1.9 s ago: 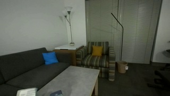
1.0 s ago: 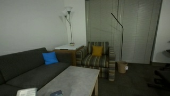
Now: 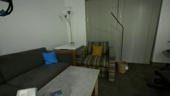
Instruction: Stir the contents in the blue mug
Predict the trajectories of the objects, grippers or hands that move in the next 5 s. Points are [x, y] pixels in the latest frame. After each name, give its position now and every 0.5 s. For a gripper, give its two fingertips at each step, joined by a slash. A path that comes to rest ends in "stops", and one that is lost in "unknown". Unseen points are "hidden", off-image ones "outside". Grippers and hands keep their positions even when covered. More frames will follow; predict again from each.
gripper: outside outside [4, 53]/outside [13, 74]/outside [23, 75]/outside [32, 72]/[10, 77] [30, 85]/[6, 93] [32, 92]/outside outside outside outside

